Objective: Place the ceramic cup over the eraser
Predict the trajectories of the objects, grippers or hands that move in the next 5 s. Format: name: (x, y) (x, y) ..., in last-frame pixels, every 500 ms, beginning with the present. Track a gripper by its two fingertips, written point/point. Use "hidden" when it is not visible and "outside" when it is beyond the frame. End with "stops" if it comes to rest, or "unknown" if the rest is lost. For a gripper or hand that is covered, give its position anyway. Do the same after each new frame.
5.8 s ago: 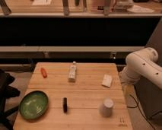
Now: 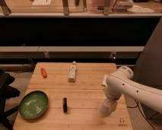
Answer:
robot's right gripper: (112, 111)/(104, 92) (111, 111)/(104, 92) (112, 111)/(104, 92) (112, 111)/(104, 92) (112, 111)/(104, 93) (112, 111)/(104, 93) (112, 112)/(104, 94) (112, 112)/(104, 94) (113, 113)/(104, 95) (113, 113)/(104, 95) (113, 114)/(104, 97)

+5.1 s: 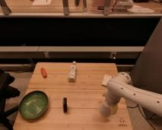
white ceramic cup: (107, 108) (105, 107) (103, 107) (101, 106) (99, 106) (97, 105) (95, 105) (94, 104) (92, 104) (90, 103) (88, 103)
robot's right gripper: (113, 114)/(104, 97) (113, 114)/(104, 97) (110, 109)/(107, 102) (109, 106)/(108, 104) (109, 107)/(108, 105) (108, 106)/(107, 105) (106, 104)/(105, 103) (102, 101)/(101, 100) (97, 100)/(97, 98) (94, 98)/(93, 97) (87, 97)/(86, 96)

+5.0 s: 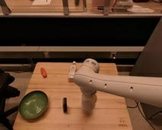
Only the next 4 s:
white ceramic cup: (88, 103) (85, 102) (81, 102) (78, 101) (74, 100) (71, 100) (67, 99) (64, 99) (61, 98)
robot's right gripper: (87, 97)/(86, 96) (81, 97)/(81, 96) (79, 90)/(78, 89) (70, 83)/(69, 82) (70, 86)/(69, 85) (68, 88)/(67, 87) (67, 91)/(66, 90) (66, 92)/(65, 91) (63, 93)/(62, 92)

